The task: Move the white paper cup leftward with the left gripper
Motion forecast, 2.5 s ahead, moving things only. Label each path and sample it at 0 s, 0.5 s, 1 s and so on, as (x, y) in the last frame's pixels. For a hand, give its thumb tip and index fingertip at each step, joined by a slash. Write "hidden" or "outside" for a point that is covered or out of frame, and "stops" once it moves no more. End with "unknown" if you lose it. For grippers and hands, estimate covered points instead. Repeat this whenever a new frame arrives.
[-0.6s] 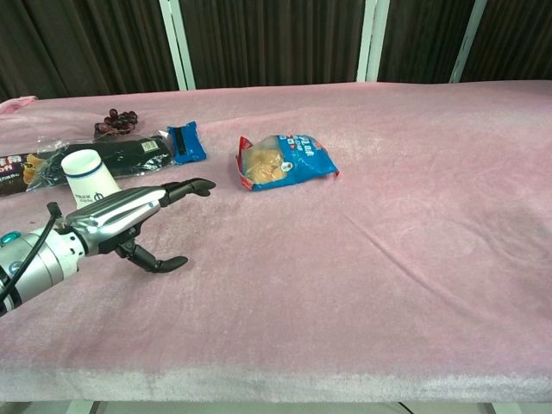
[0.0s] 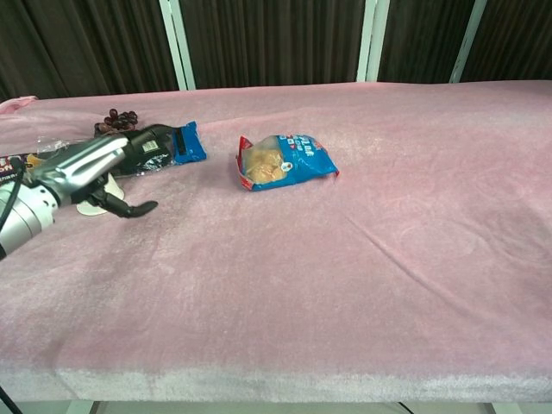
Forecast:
white paper cup: (91, 183) (91, 183) (93, 185) (81, 171) (2, 209) (3, 219)
left robot hand: (157, 204)/(176, 130) (85, 177)/(93, 113) (86, 197)/(93, 155) (76, 180)/(85, 142) outside outside

